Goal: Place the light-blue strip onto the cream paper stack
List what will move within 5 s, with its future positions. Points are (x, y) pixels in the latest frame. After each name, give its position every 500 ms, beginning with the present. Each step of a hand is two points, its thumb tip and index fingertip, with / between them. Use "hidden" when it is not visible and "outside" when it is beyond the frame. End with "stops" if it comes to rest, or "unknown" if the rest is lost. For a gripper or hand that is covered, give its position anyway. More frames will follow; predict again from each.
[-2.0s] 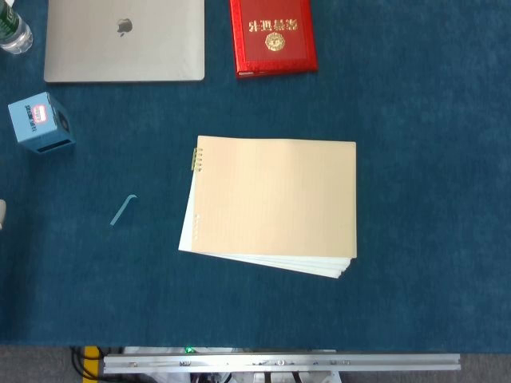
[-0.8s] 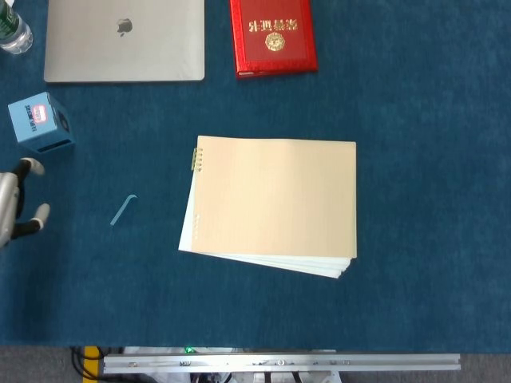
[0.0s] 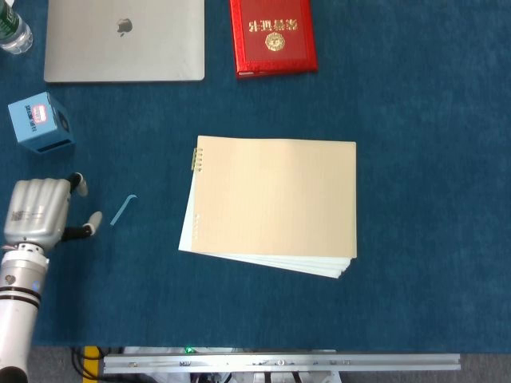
silver robot hand: (99, 214)/(85, 194) (121, 215)/(101, 202) (120, 218)/(108, 198) (123, 222)/(117, 198) (125, 223)/(118, 199) (123, 221)/(115, 199) (124, 220)/(116, 204) (123, 217)/(118, 207) (123, 215)/(120, 210) (122, 212)/(120, 208) (124, 209)/(121, 205)

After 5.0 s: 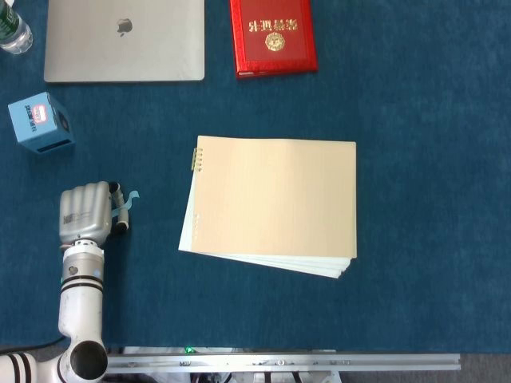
light-blue paper strip: (125, 206) (124, 203) (146, 202) (189, 206) (218, 206) (218, 197) (214, 193) (221, 196) (231, 193) (234, 191) (235, 191)
silver robot hand: (124, 209)/(121, 205) (121, 206)/(120, 201) (145, 203)/(144, 199) (188, 206)/(189, 201) (217, 206)/(219, 201) (217, 198)/(219, 193) (213, 194)/(217, 189) (221, 201)/(232, 193) (234, 210)/(254, 189) (240, 210)/(264, 183) (216, 215)/(232, 196)

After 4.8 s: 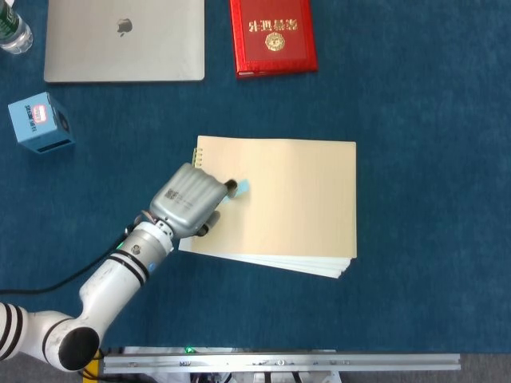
silver robot hand: (217, 213)/(233, 195) (213, 218)/(229, 198) (212, 216)/(226, 197) (212, 216)/(226, 196) (212, 217)/(227, 197) (215, 214)/(228, 195) (218, 215)/(231, 197) (216, 214)/(229, 196) (218, 215)/(230, 197) (210, 214)/(223, 194) (206, 215)/(220, 196)

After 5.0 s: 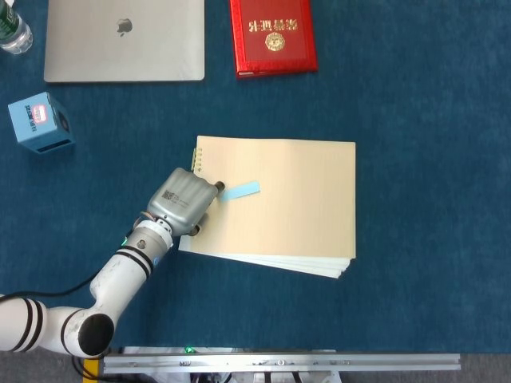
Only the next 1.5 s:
silver robot hand: (206, 215)/(220, 195) (209, 219)/(223, 199) (203, 210)/(217, 189) (110, 167)/(121, 132)

